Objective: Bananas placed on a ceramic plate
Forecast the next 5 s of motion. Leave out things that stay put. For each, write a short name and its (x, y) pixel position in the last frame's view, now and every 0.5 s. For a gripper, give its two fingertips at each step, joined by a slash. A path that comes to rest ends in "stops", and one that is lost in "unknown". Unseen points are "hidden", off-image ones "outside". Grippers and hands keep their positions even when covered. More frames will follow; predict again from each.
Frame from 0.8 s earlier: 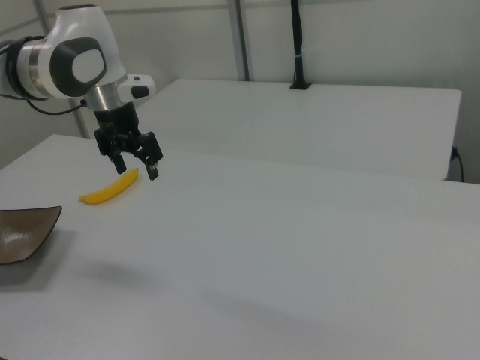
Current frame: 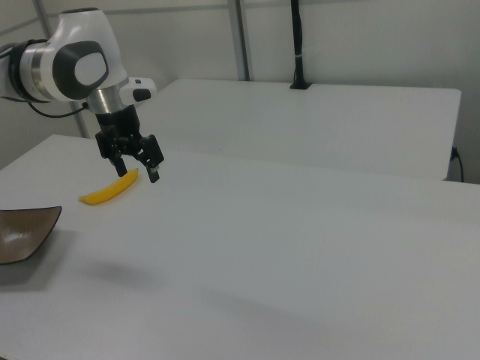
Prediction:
yellow banana: (112, 191) (112, 191) (112, 191) (112, 191) (112, 191) (114, 188) (119, 179) (97, 168) (61, 163) (17, 187) (24, 215)
gripper: (155, 181)/(126, 176) (152, 183)/(125, 176) (127, 173)/(106, 159) (116, 174)/(100, 159) (127, 184)/(111, 170) (124, 195)/(112, 187) (128, 187)/(123, 183) (117, 164)/(111, 160) (80, 164)/(72, 160) (23, 194)/(14, 191) (21, 208)/(3, 203)

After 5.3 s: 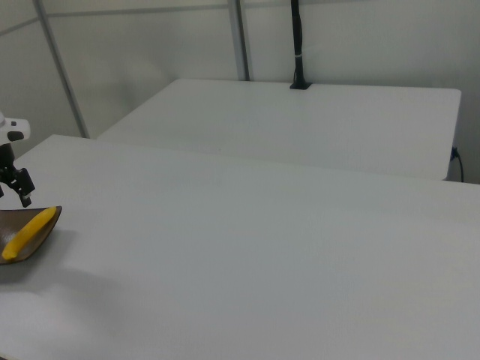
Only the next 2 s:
gripper: (27, 205)/(0, 197) (74, 195)/(46, 194) (127, 172)/(98, 167) (143, 170)/(112, 162) (149, 175)/(118, 170)

